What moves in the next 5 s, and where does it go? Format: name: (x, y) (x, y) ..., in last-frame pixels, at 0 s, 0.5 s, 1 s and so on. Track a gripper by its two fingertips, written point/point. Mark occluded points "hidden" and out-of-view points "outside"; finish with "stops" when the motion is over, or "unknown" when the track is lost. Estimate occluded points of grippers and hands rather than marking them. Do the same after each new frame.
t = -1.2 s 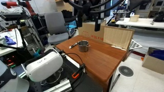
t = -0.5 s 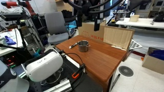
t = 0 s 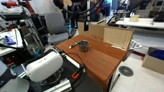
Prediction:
black and white marker: (74, 45) (74, 45) (74, 45) (74, 45) (74, 45) (74, 45) (74, 45) (75, 45) (75, 45) (73, 42) (71, 35)
gripper: (86, 31)/(74, 28) (76, 34)/(67, 33) (73, 36)/(65, 36) (74, 39)/(67, 39) (74, 43)/(67, 43) (74, 46)/(67, 45) (75, 47)/(71, 46) (76, 47)/(74, 47) (76, 47)/(74, 47) (73, 45)/(71, 45) (71, 36)/(69, 36)

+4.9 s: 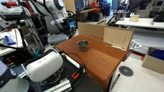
black and white marker: (71, 35) (74, 33) (77, 32) (80, 31) (83, 34) (85, 39) (86, 42) (85, 43) stops
gripper: (71, 37)/(69, 37) (73, 31)/(71, 31) (78, 31)/(77, 31) (81, 33)/(79, 33) (85, 36)/(83, 35) (86, 41)/(84, 41) (87, 44)/(85, 44) (88, 45)/(84, 44) (89, 44)/(84, 43) (89, 42)/(83, 41) (85, 36)/(79, 34)

